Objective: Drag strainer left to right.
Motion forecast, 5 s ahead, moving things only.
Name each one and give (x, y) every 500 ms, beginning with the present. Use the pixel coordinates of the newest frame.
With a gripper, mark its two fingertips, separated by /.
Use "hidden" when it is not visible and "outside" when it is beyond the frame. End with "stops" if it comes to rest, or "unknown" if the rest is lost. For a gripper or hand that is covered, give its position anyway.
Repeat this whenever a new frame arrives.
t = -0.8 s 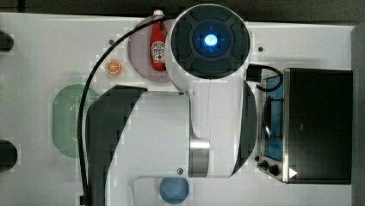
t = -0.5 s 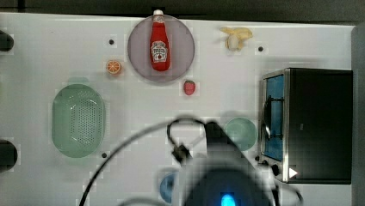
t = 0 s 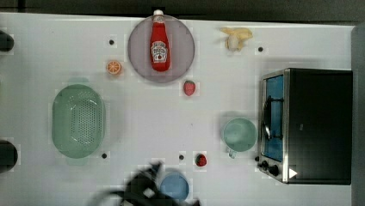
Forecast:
green oval strainer: (79, 121) (79, 121) (79, 121) (79, 121) (82, 122) (88, 123) (98, 122) (116, 123) (135, 121) (155, 120) (175, 119)
gripper: outside/(152, 176) (112, 153)/(86, 130) (80, 152)/(65, 127) (80, 145)/(74, 121) (99, 142)/(97, 119) (109, 134)/(108, 111) (116, 133)/(115, 111) (136, 139)/(136, 117) (157, 132)/(159, 109) (173, 134)/(175, 112) (187, 135)/(189, 112)

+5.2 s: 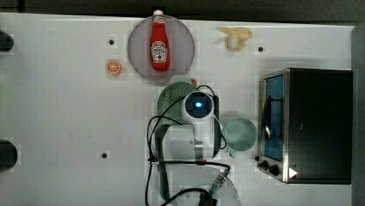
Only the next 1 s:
green oval strainer: (183, 120) (201, 122) (203, 122)
gripper: (195, 133)/(196, 110) (211, 135)/(213, 114) (213, 138)/(209, 115)

